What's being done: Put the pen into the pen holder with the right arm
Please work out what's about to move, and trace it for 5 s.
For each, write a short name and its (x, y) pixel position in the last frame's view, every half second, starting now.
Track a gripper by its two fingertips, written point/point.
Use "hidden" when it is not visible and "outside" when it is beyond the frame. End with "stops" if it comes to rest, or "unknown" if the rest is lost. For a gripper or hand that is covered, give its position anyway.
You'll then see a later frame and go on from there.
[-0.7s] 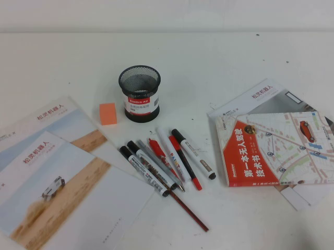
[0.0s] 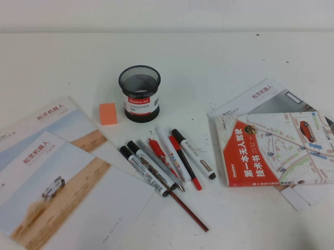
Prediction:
white marker with black cap: (194, 154) (194, 154) (194, 154) (194, 154) (194, 154) (194, 154) (194, 154) (194, 154) (195, 153) (176, 130) (143, 91)
robot's right gripper: outside outside outside outside outside (293, 151)/(293, 151) (222, 141)/(229, 136) (191, 152)/(200, 143) (192, 158)/(201, 149) (186, 145)/(191, 141) (138, 97)/(144, 94)

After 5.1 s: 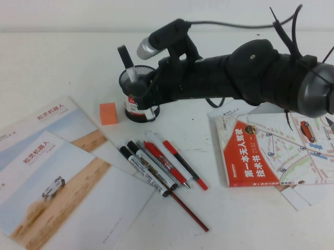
white marker with black cap: (136, 83) (137, 70) (137, 57) (140, 67) (141, 78) stops
robot's right gripper: (132, 88)/(138, 84) (150, 47)/(157, 44) (128, 42)/(135, 39) (131, 57)/(142, 52) (130, 33)/(136, 29) (204, 44)/(204, 44) (270, 115)/(270, 115) outside outside outside outside

